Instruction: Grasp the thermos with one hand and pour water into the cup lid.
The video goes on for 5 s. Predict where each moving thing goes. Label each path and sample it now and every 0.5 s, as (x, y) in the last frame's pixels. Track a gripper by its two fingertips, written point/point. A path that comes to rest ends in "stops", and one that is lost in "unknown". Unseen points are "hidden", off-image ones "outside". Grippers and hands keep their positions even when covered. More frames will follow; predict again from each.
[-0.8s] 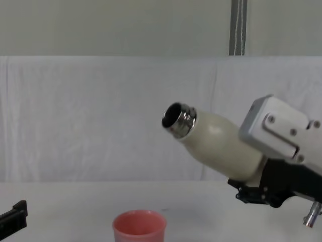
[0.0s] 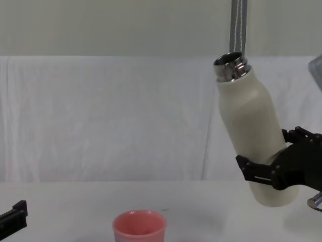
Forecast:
cream thermos with steel neck: (254, 132) (263, 138) (273, 145) (280, 153) (283, 166) (282, 173) (281, 175) (279, 176) (278, 178) (278, 179) (279, 181)
robot's right gripper: (237, 155)/(273, 132) (245, 149)/(283, 136) (251, 154)/(288, 148) (254, 166)/(291, 162) (258, 176)/(295, 174) (256, 181)/(293, 180) (255, 182)/(292, 180) (253, 182)/(290, 180) (253, 184)/(291, 182) (253, 188)/(290, 186) (253, 189)/(291, 187)

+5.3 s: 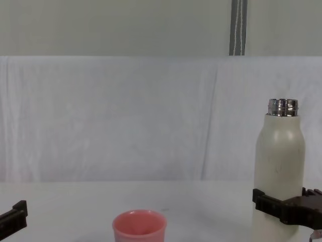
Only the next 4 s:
robot's right gripper: (254, 189)/(291, 187) (253, 189)/(292, 187) (253, 189)/(292, 187) (255, 200)/(295, 197) (258, 213)/(298, 210) (269, 218)/(312, 214) (272, 187)/(318, 184) (271, 181)/(318, 177) (271, 182)/(318, 178)

